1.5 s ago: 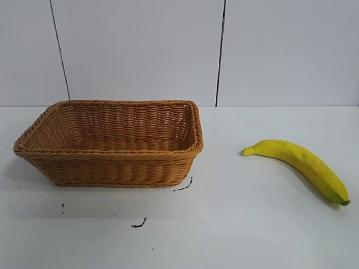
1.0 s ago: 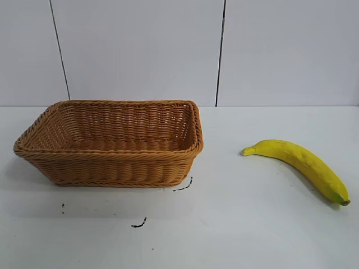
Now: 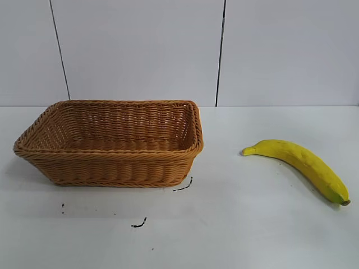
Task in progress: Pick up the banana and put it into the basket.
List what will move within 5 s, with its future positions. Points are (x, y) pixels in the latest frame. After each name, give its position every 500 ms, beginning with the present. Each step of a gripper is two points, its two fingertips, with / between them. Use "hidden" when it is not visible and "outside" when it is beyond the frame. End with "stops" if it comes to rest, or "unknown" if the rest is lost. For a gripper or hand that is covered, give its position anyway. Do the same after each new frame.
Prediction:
yellow banana: (303, 163) (303, 163) (303, 163) (303, 163) (304, 163) (307, 163) (312, 129) (272, 90) (196, 75) (121, 63) (112, 120)
black robot gripper: outside (352, 95)/(358, 87) (318, 119)/(358, 108) (296, 155)/(337, 146) (292, 172)/(328, 164) (305, 175)/(329, 166) (310, 141)/(336, 131) (273, 103)/(296, 91) (201, 90)/(218, 78) (131, 79)/(142, 67) (119, 134)/(130, 123)

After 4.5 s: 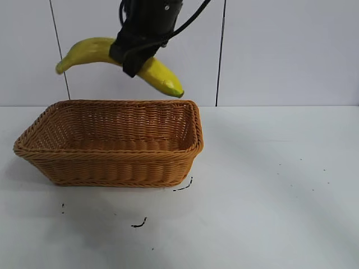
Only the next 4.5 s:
yellow banana: (122, 61) (112, 118) (129, 142) (132, 140) stops
black robot gripper: (131, 77)/(142, 65) (120, 132)/(130, 121) (116, 140)/(130, 127) (131, 88)/(172, 73) (218, 69)/(262, 65) (278, 64)/(326, 65) (317, 75)/(355, 76) outside outside outside

